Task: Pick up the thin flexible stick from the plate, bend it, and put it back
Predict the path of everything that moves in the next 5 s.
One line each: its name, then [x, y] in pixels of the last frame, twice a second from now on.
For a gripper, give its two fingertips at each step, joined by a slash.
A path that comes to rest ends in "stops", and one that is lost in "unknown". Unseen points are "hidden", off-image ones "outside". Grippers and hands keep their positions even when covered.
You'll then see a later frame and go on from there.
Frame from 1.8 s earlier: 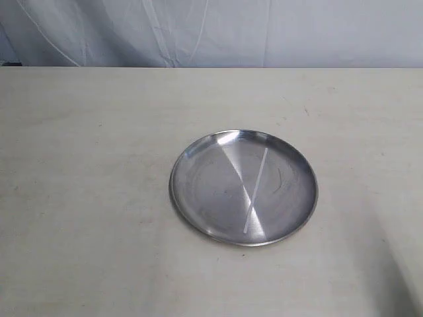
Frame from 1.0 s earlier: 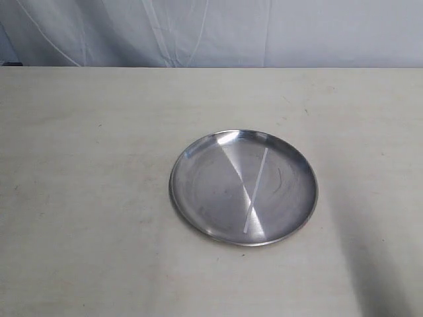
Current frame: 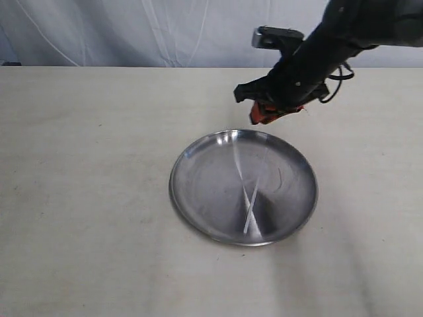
thin translucent glow stick: [256, 190] [256, 190] [256, 190] [262, 190] [282, 189] [270, 178] [255, 150] [239, 122] [226, 124] [210, 128] [191, 120]
round steel plate: [243, 188] [243, 188] [243, 188] [243, 188] [241, 188] [233, 191] stops
robot's left gripper: outside outside outside outside outside outside outside outside outside [125, 169]/[128, 164] [157, 160]/[165, 141]
robot's right gripper: [257, 120]/[267, 120] [254, 149]/[277, 145] [255, 165]/[277, 162] [256, 165]/[276, 163] [266, 164]/[269, 164] [249, 149]/[251, 149] [243, 104]/[246, 104] [228, 71]/[231, 71] [221, 64]/[224, 65] [200, 59]/[203, 61] [189, 46]/[191, 48]

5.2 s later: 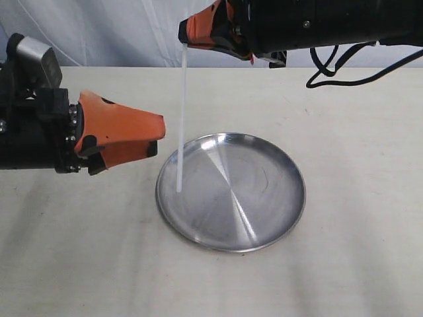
thin translucent glow stick: [182, 112] [173, 98] [173, 100] [173, 102] [176, 108] [184, 114] [193, 118] [196, 122] [196, 126] [196, 128] [206, 140]
robot's left gripper: [159, 149]/[165, 130] [185, 151]/[194, 140] [189, 145]/[190, 144] [189, 148]/[190, 147] [189, 152]/[190, 151] [188, 161]/[189, 160] [187, 160]/[188, 158] [186, 149]/[187, 147] [184, 147]/[185, 145] [181, 144]/[182, 143] [178, 139]/[184, 132]
robot's right gripper: [184, 34]/[186, 37] [177, 14]/[179, 16] [176, 14]/[179, 17] [158, 3]/[187, 37] [167, 42]/[181, 56] [178, 70]/[180, 71] [187, 84]/[189, 84] [198, 98]/[201, 98] [203, 105]/[205, 104] [205, 109]/[207, 109] [204, 114]/[206, 114]

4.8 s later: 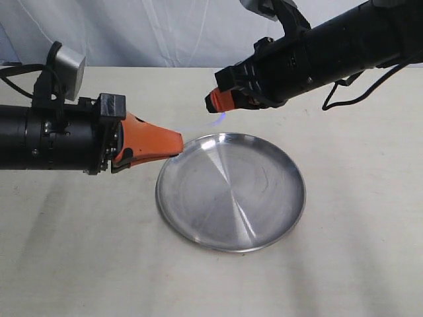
thin translucent glow stick: [196, 128] [220, 158] [199, 82] [187, 67] [179, 64] [181, 67] [182, 63] [169, 63] [142, 78] [125, 86] [123, 86]
robot's left gripper: [180, 144]/[181, 143] [173, 143]/[190, 121] [161, 138]/[178, 117] [150, 105]/[165, 77] [163, 94]/[165, 91] [163, 92]/[165, 90] [154, 65]/[156, 62] [138, 54]/[140, 52] [119, 46]/[121, 43] [119, 45]/[121, 43] [122, 46]/[124, 43]
robot's right gripper: [206, 109]/[208, 109] [202, 116]/[204, 116] [211, 44]/[213, 45] [206, 28]/[208, 30] [192, 24]/[194, 27] [193, 33]/[195, 35] [197, 46]/[199, 47] [189, 49]/[191, 50] [151, 64]/[154, 65] [127, 60]/[130, 61] [119, 53]/[122, 55]

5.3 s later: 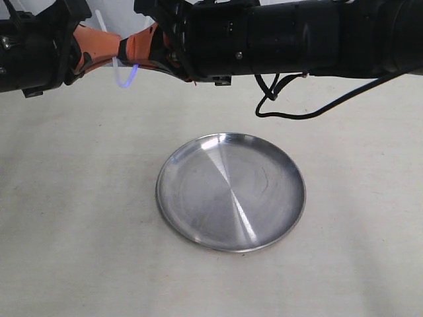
thin translucent glow stick: [123, 86] [125, 90] [133, 93] [144, 94] [152, 94] [160, 93] [167, 90] [176, 87] [198, 95] [219, 128] [231, 179]
robot's left gripper: [123, 47]/[125, 44] [129, 54]/[132, 52] [137, 61]/[139, 59] [142, 64]/[144, 62] [144, 64]/[146, 62] [159, 71]/[161, 69] [160, 72]/[162, 70] [157, 99]/[180, 82] [134, 120]/[162, 111] [106, 119]/[134, 110] [109, 121]/[137, 112]
robot's right gripper: [119, 51]/[122, 53] [119, 49]/[122, 51] [125, 48]/[127, 49] [130, 45]/[132, 46] [132, 42]/[134, 44] [140, 41]/[143, 42] [141, 40]/[143, 42] [159, 39]/[161, 40] [190, 37]/[192, 38] [216, 63]/[218, 63] [224, 73]/[259, 72]

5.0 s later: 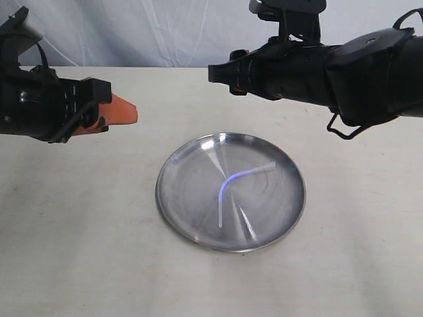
robot's left gripper: [109, 121]/[137, 112] [77, 97]/[77, 97] outside outside outside outside outside outside outside outside outside
robot's right gripper: [224, 73]/[259, 72] outside [335, 98]/[335, 98] [375, 77]/[375, 77] outside outside outside stops

